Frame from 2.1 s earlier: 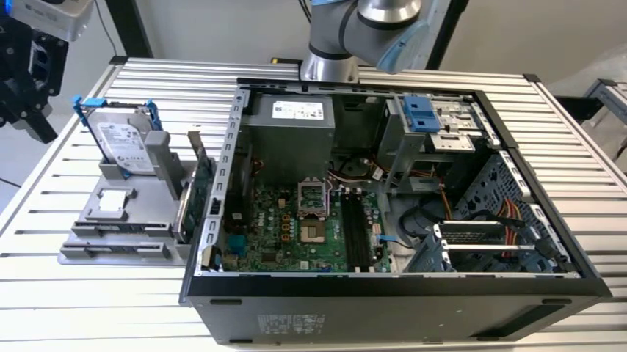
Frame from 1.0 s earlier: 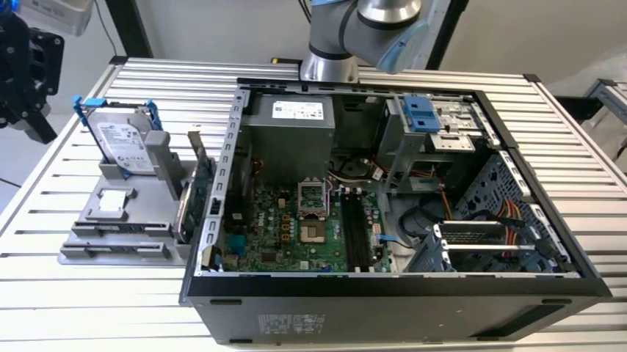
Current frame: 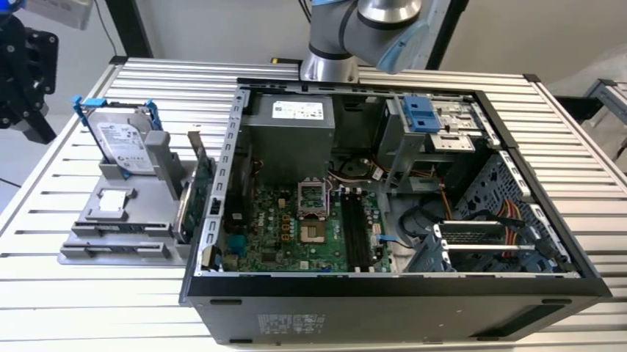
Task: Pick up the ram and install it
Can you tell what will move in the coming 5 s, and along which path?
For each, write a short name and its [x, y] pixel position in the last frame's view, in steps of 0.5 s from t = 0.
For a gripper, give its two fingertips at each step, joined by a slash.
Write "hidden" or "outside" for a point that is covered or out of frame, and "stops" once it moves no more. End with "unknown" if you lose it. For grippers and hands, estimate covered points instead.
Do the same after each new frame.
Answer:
gripper: [44, 138]/[44, 138] [45, 138]/[45, 138] [47, 138]/[47, 138] [49, 139]/[49, 139] [50, 139]/[50, 139] [49, 139]/[49, 139] [49, 139]/[49, 139] [57, 103]/[26, 161] stops

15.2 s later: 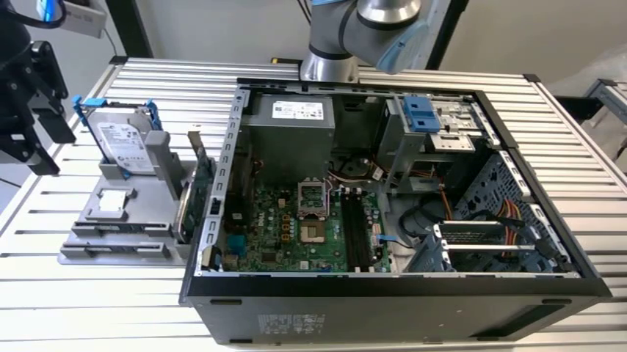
gripper: [67, 122]/[36, 179] [67, 123]/[37, 180] [68, 125]/[37, 181] [68, 126]/[38, 182] [69, 127]/[38, 183] [69, 128]/[39, 184] [70, 129]/[40, 185] [71, 130]/[40, 186] [72, 131]/[41, 187] stops

